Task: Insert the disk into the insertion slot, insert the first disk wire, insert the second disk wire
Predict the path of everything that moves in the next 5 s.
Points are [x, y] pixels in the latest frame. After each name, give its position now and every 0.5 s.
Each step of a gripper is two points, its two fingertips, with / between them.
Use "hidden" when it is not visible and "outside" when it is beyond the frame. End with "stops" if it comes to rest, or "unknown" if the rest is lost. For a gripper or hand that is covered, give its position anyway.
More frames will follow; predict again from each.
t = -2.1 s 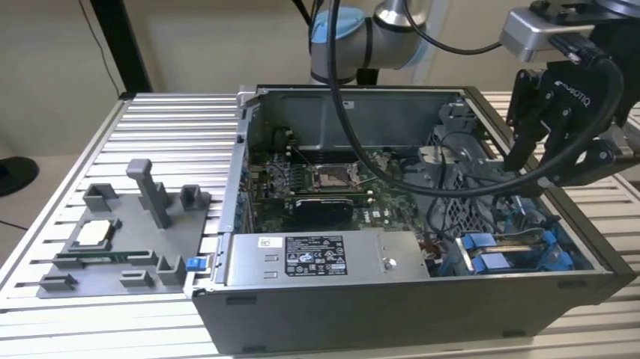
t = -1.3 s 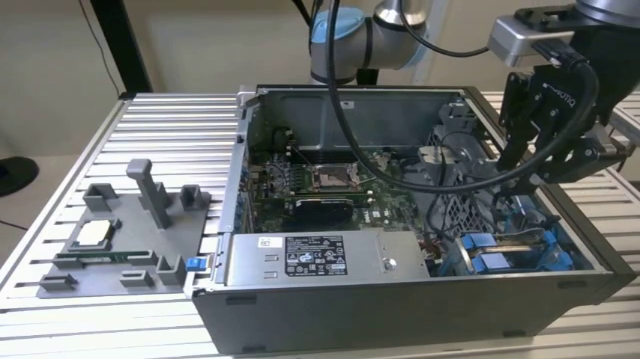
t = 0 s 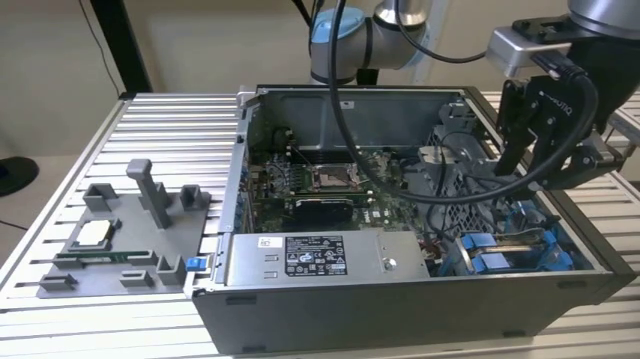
gripper: [496, 152]/[539, 205] [496, 153]/[538, 206] [496, 155]/[539, 208] [496, 156]/[539, 209] [496, 157]/[539, 209] [496, 157]/[539, 209] [496, 157]/[540, 210] [497, 157]/[541, 210] [510, 186]/[515, 191] [512, 189]/[512, 189] [515, 194]/[515, 194]

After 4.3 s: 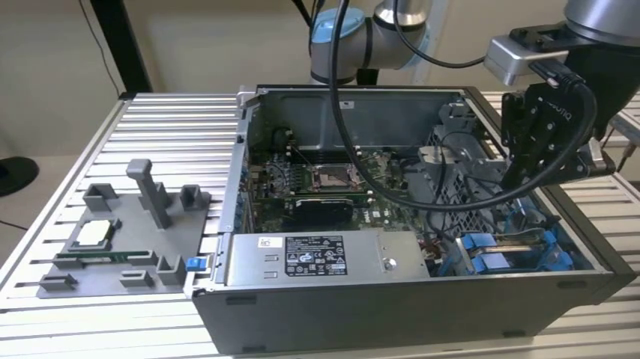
gripper: [512, 189]/[512, 189] [513, 191]/[513, 191] [518, 200]/[518, 200] [520, 208]/[520, 208] [520, 213]/[520, 213] [520, 214]/[520, 214] [520, 215]/[520, 215] [520, 215]/[520, 215] [521, 216]/[521, 216] [524, 218]/[524, 218] [530, 219]/[530, 219]

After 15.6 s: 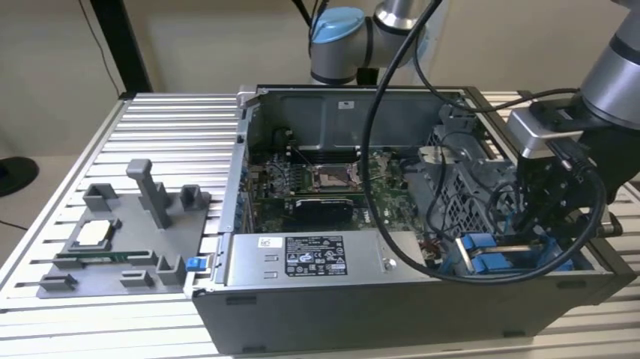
gripper: [524, 232]/[524, 232] [521, 235]/[521, 235] [521, 235]/[521, 235] [527, 226]/[527, 226] [535, 215]/[535, 215] [539, 210]/[539, 210] [542, 209]/[542, 209] [531, 178]/[572, 231] [530, 174]/[577, 233] [533, 173]/[580, 233] [536, 174]/[583, 233]

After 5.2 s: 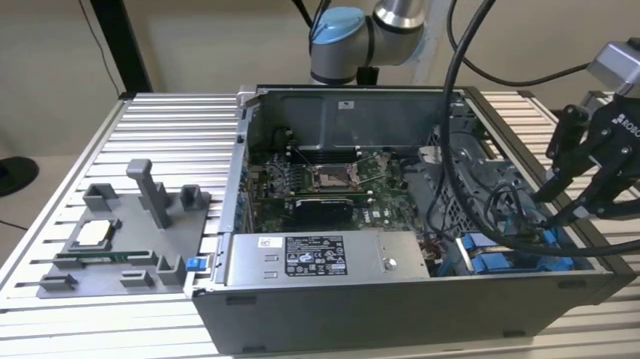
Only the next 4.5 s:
gripper: [536, 174]/[584, 234] [535, 175]/[583, 235] [540, 176]/[589, 236] [544, 177]/[594, 238] [547, 177]/[597, 240] [548, 179]/[598, 242] [549, 180]/[598, 242] [548, 180]/[597, 243] [546, 181]/[595, 244] [544, 182]/[592, 246]

